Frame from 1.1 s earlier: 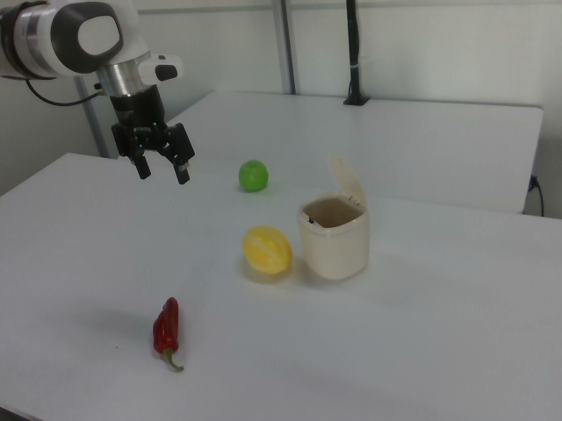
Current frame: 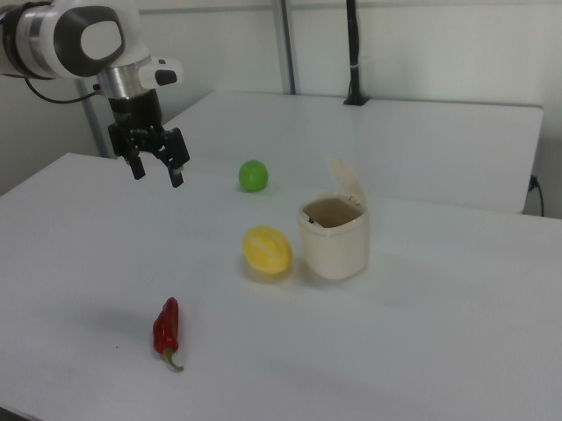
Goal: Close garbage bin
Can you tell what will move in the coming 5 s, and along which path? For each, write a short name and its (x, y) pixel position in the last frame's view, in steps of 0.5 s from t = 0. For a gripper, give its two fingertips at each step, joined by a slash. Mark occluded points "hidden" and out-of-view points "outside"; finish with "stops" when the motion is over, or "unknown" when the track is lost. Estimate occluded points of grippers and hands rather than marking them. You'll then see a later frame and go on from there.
cream garbage bin lid: (348, 182) (348, 182) (348, 182) (348, 182) (348, 182) (348, 182) (347, 182) (344, 182) (339, 192) (334, 202) (332, 207)
gripper: (178, 184)/(144, 177) (166, 188)/(159, 187) (169, 189)/(169, 189) (236, 169)/(236, 169) (294, 156)/(294, 156) (344, 145)/(343, 145) (358, 152)/(358, 151) (351, 159)/(351, 159) (331, 185)/(331, 184) (315, 193)/(315, 193) (315, 207)/(315, 207)

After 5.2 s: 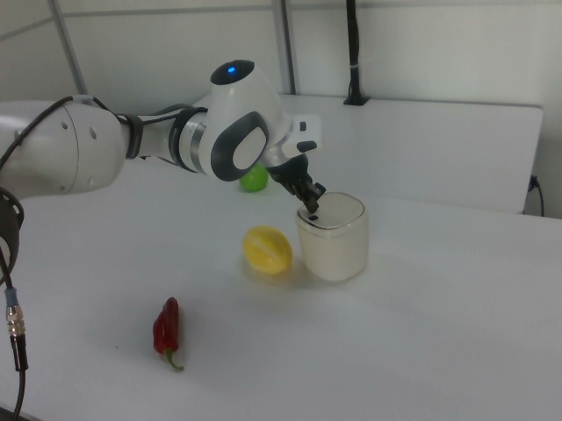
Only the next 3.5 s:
gripper: (315, 209)/(314, 208) (314, 211)/(314, 211) (314, 211)/(314, 211) (314, 211)/(314, 211) (311, 201)/(311, 201) (257, 175)/(256, 175) (194, 175)/(194, 175) (187, 182)/(167, 180)

